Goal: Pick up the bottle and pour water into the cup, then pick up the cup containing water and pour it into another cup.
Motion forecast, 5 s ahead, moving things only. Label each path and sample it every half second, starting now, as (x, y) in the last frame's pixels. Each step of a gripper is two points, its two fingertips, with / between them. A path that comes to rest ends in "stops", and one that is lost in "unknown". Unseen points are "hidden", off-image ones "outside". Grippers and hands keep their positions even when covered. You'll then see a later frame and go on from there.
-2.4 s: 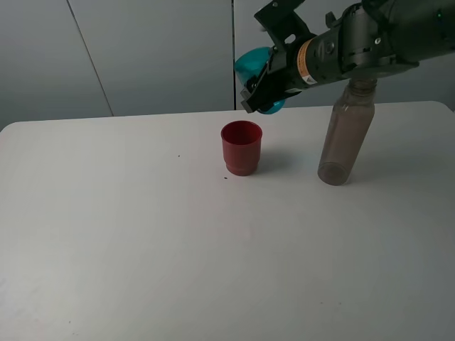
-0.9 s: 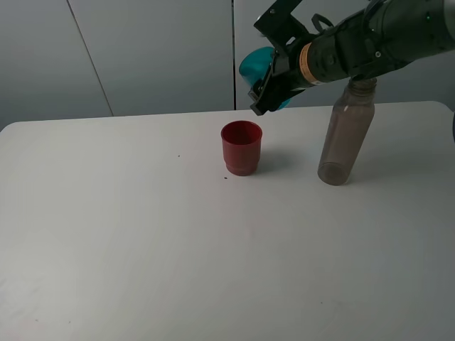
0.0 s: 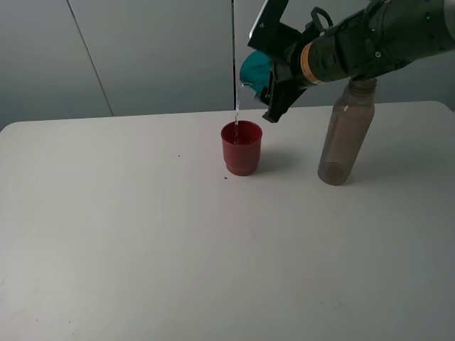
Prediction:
teal translucent cup: (269, 77) (270, 79) (273, 80) (276, 80) (278, 80) (278, 80) (277, 82) (273, 89) (269, 97) (266, 100) (264, 101)
black robot gripper: (261, 97)/(275, 61) (264, 102)/(275, 62) (269, 104)/(277, 61) (274, 104)/(278, 60) (279, 104)/(278, 59) (281, 105)/(277, 60) (283, 106)/(275, 60) (280, 113)/(268, 68) (278, 120)/(263, 76) (277, 122)/(258, 79) (275, 122)/(255, 81)

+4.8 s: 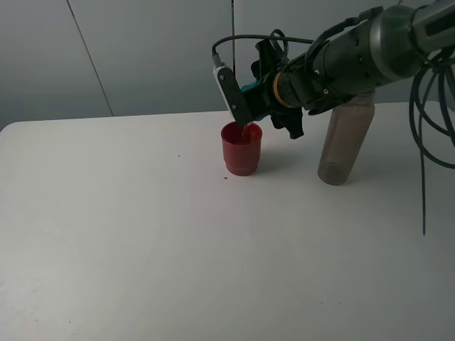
teal translucent cup: (264, 100) (263, 101) (263, 102) (265, 91) (253, 77) (247, 133) (259, 167) (270, 180) (277, 186) (283, 192) (283, 192)
black robot gripper: (275, 121)/(255, 80) (276, 122)/(255, 81) (276, 122)/(255, 82) (275, 114)/(258, 71) (255, 101)/(259, 61) (239, 160)/(261, 121) (244, 189)/(277, 160) (254, 183)/(288, 164) (264, 163)/(293, 151) (272, 147)/(296, 141) outside

